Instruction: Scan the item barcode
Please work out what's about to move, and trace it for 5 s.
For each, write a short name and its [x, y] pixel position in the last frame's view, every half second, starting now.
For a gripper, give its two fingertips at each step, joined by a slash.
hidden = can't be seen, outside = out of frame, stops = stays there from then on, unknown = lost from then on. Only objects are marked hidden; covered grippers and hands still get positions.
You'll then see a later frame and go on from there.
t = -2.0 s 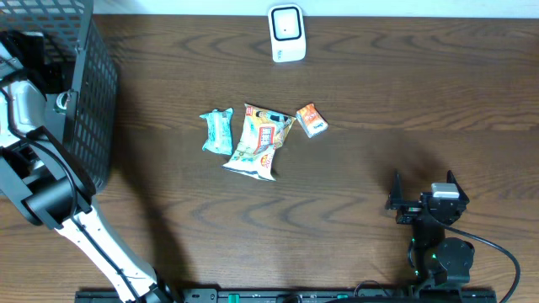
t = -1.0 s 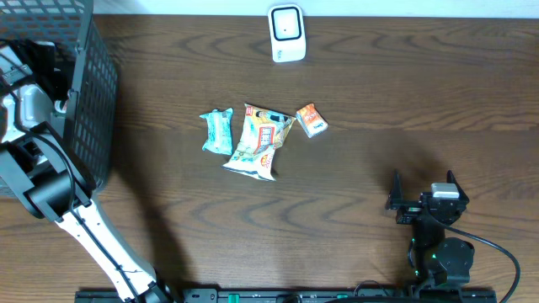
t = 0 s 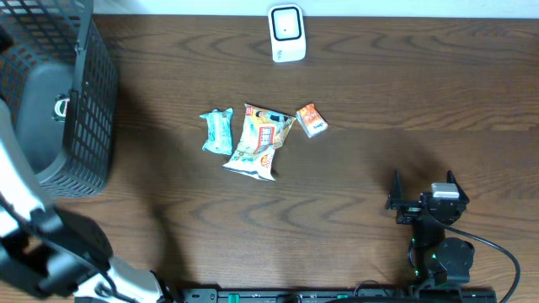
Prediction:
small teal tissue pack: hidden [138, 17] [246, 69] [292, 119] [298, 132] stops
robot's left gripper: outside [116, 6]/[117, 4] [258, 73]/[260, 72] [302, 120]/[304, 120] [292, 129]/[311, 125] [274, 77]/[298, 70] outside outside [28, 87]/[53, 55] [33, 99]/[72, 87] [46, 105]/[85, 98]

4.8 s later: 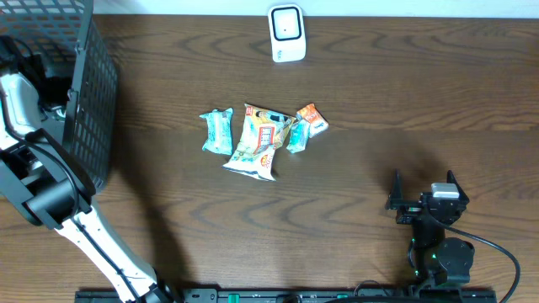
dark square packet with white ring: [62, 107] hidden hidden [59, 117] [58, 120] [57, 122] [56, 125] [55, 125] hidden hidden hidden
robot's left gripper: [35, 107]/[75, 98] [50, 104]/[88, 98] [43, 121]/[79, 103] [49, 129]/[74, 99] [48, 126]/[74, 97] [58, 126]/[89, 101] [47, 134]/[69, 115] [49, 133]/[67, 116] outside/[14, 42] [80, 31]/[105, 16] [209, 49]/[235, 49]

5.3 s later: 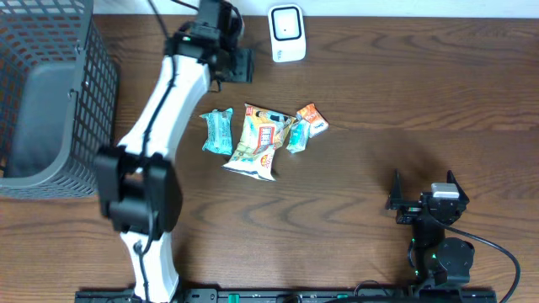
robot's left gripper: [227, 69]/[250, 72] [229, 82]/[252, 86] [226, 82]/[255, 86] [173, 60]/[215, 65] [157, 107]/[201, 107] [122, 124]/[169, 107] [123, 131]/[171, 114] stops
robot's right gripper: [397, 170]/[445, 171] [397, 170]/[445, 171] [397, 170]/[445, 171] [397, 170]/[445, 171] [397, 170]/[445, 171] [397, 170]/[445, 171] [365, 180]/[399, 168] [385, 192]/[414, 161] [378, 155]/[421, 124] [313, 137]/[349, 103] [267, 135]/[302, 107]

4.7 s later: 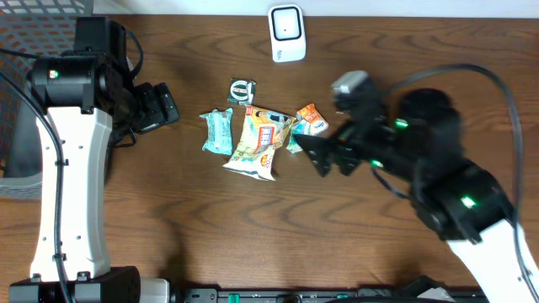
yellow and white snack bag: [259, 142] [259, 142] [259, 142] [259, 142] [269, 144] [280, 142] [277, 144] [266, 148] [268, 142] [306, 101] [356, 48]
robot's right gripper: [289, 135]/[327, 101] [259, 143]/[289, 116] [260, 137]/[291, 134] [253, 149]/[281, 153] [272, 152]/[272, 152] [314, 98]/[319, 98] [276, 136]/[299, 131] [258, 162]/[276, 156] [260, 163]/[260, 163] [313, 97]/[313, 97] [375, 80]/[375, 80]

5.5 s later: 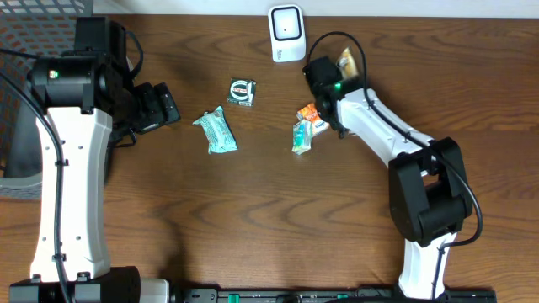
yellow and white snack bag: [344, 89] [313, 107] [291, 112] [332, 104] [360, 101] [338, 115] [323, 126] [319, 131] stops
small orange tissue pack: [312, 120] [293, 126] [269, 136] stops
small teal tissue pack: [302, 136] [286, 147] [259, 166] stops
robot's right gripper: [358, 109]/[360, 108] [318, 124]/[318, 124] [303, 128]/[303, 128] [357, 88]/[357, 88] [350, 128]/[361, 118] [290, 130]/[310, 113] [330, 109]/[330, 109] [321, 137]/[321, 137] [320, 102]/[320, 102] [315, 114]/[318, 113] [321, 135]/[324, 135]

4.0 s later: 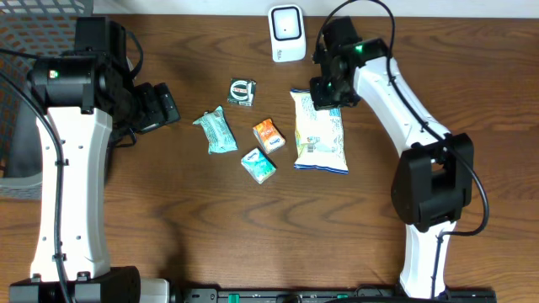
robot's right gripper: [320, 102]/[320, 102] [315, 114]/[318, 113] [321, 135]/[324, 135] [326, 164]/[326, 164] [310, 124]/[317, 123] [304, 142]/[311, 140] [311, 96]/[323, 95] [307, 115]/[322, 113] [314, 125]/[330, 123] [311, 151]/[331, 147] [318, 106]/[357, 103]

